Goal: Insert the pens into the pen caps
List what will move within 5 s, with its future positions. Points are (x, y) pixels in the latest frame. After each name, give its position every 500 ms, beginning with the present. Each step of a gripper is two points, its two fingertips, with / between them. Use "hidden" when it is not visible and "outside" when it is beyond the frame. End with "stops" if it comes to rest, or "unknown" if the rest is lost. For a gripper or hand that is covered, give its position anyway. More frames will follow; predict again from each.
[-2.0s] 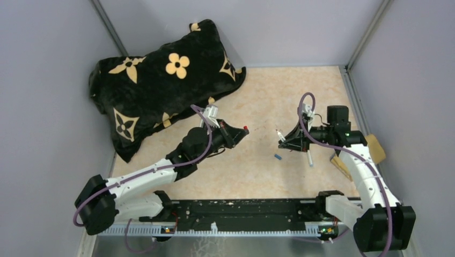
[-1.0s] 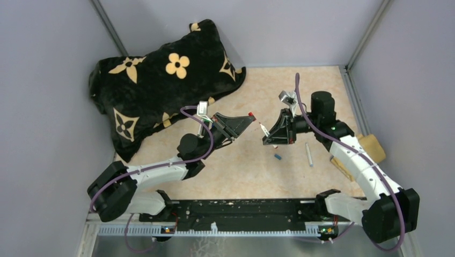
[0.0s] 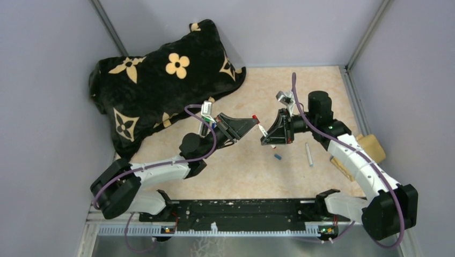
red pen cap: (255, 119) (258, 120) (262, 116) (264, 119) (263, 121) (263, 122) (263, 124) (264, 126) (264, 126) (265, 123) (268, 125)
robot's left gripper: (257, 120)/(257, 120) (259, 122)/(259, 122) (265, 116)/(265, 116) (266, 123)/(266, 123) (263, 125)/(266, 127) (251, 127)/(262, 136) (249, 116)/(258, 124) (264, 116)/(268, 123) (268, 121)/(269, 121) (270, 120)/(270, 120) (274, 124)/(274, 124)

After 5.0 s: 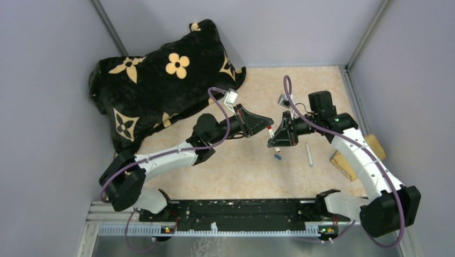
red pen cap: (269, 126) (268, 125) (266, 121) (266, 121) (266, 123) (267, 124) (263, 124) (244, 131) (232, 137) (224, 136) (217, 132)
white pen with red tip: (274, 139) (274, 138) (272, 134) (271, 134) (271, 136) (271, 136) (268, 138) (246, 144) (231, 149) (222, 148) (216, 144)
robot's left gripper: (274, 124)/(274, 124) (273, 124)/(273, 124) (270, 129)/(274, 134) (257, 136)/(261, 144) (268, 131)/(270, 135) (271, 131)/(272, 132) (268, 133)/(268, 133) (245, 139)/(245, 139) (232, 145)/(232, 145) (224, 144)/(224, 144) (217, 140)/(217, 140)
robot's right gripper: (267, 143)/(267, 142) (267, 142)/(267, 141) (266, 139)/(266, 139) (265, 140)/(265, 139) (264, 141)/(264, 141) (264, 142)/(264, 141) (266, 146)/(264, 138) (276, 146)/(279, 132) (285, 146)/(292, 133) stops

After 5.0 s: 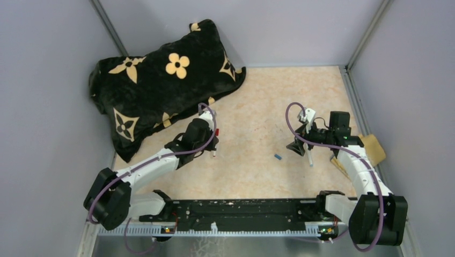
red pen cap: (217, 132) (222, 132) (227, 132) (238, 135) (246, 137) hidden hidden hidden hidden hidden hidden
white pen with red tip: (215, 144) (219, 143) (224, 142) (235, 145) (243, 148) (243, 148) (240, 147) (223, 144) stops
white pen with pale blue end: (309, 155) (309, 155) (309, 155) (309, 155) (309, 155) (309, 155) (309, 155) (309, 155) (310, 155) (311, 153) (303, 148)
robot's left gripper: (216, 140)/(216, 140) (214, 135)/(215, 135) (213, 131)/(219, 132) (221, 132)/(230, 134) (239, 149)/(242, 150) (257, 151)/(259, 152) (242, 143)/(245, 143) (223, 136)/(228, 137) (221, 132)/(230, 133) (222, 134)/(231, 136) (227, 140)/(238, 145)
robot's right gripper: (287, 146)/(294, 133) (287, 146)/(294, 133) (287, 146)/(294, 133) (289, 147)/(297, 135) (294, 149)/(303, 137) (295, 148)/(304, 138) (295, 148)/(304, 137) (296, 148)/(305, 137) (304, 150)/(313, 141) (309, 153)/(310, 152) (305, 152)/(305, 151)

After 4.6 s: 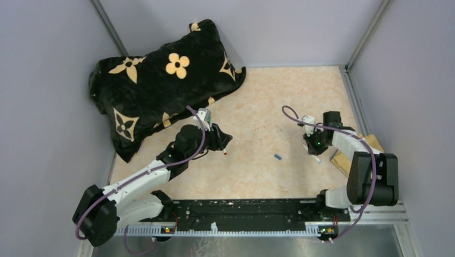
white pen with pale blue end: (311, 153) (300, 146) (290, 142) (282, 142) (278, 142) (276, 143) (276, 143) (276, 141) (283, 135) (292, 128) (295, 125)
robot's left gripper: (222, 134)/(232, 137) (231, 142)/(240, 148) (241, 140)/(245, 150) (253, 142)/(257, 154) (264, 136)/(268, 142) (271, 134)/(274, 138) (276, 136)/(276, 136) (275, 132)/(275, 132) (270, 132)/(273, 136) (256, 143)/(265, 148) (271, 154)/(276, 152)
robot's right gripper: (309, 153)/(310, 152) (301, 148)/(301, 148) (285, 139)/(285, 138) (278, 140)/(278, 139) (275, 142)/(275, 141) (274, 143)/(274, 142) (274, 143)/(274, 143) (272, 148)/(271, 143) (270, 145)/(270, 144) (287, 131)/(287, 131) (291, 129)/(292, 128)

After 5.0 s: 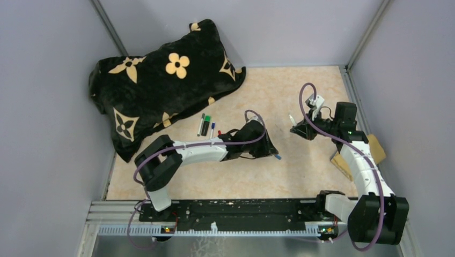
blue pen cap: (278, 156) (278, 156) (278, 156) (278, 156) (273, 155) (267, 154) (261, 153) (256, 154) (249, 157) (245, 159) (243, 160)
robot's left gripper: (272, 154)/(278, 152) (276, 160)/(284, 157) (277, 159)/(284, 156) (276, 157)/(280, 156) (272, 155)/(276, 154) (262, 152)/(265, 152) (257, 149)/(262, 149) (258, 149)/(259, 149) (253, 150)/(254, 151) (241, 157)/(245, 159) (240, 159)/(243, 160)

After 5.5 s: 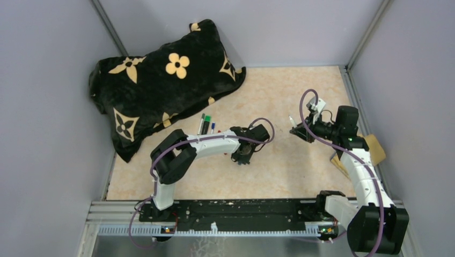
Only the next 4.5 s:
blue pen cap: (241, 162) hidden hidden (247, 143) (251, 139) (257, 136) (259, 133) (260, 130) (261, 128) (263, 124)
white pen with pale blue end: (294, 126) (294, 126) (292, 130) (291, 135) (290, 137) (289, 138) (288, 139) (285, 141) (280, 143) (276, 143)
robot's left gripper: (239, 161)/(242, 162) (240, 161)/(240, 162) (243, 149)/(244, 150) (245, 145)/(245, 145) (251, 140)/(252, 140) (258, 137)/(258, 137) (260, 136)/(261, 136) (260, 130)/(261, 130) (263, 128)/(263, 128) (263, 123)/(263, 123)
robot's right gripper: (291, 130)/(291, 129) (291, 130)/(291, 129) (287, 134)/(288, 134) (285, 139)/(286, 139) (284, 141)/(284, 140) (283, 142)/(283, 141) (282, 144)/(282, 144) (280, 145)/(280, 144) (274, 147)/(274, 147) (270, 150)/(270, 149)

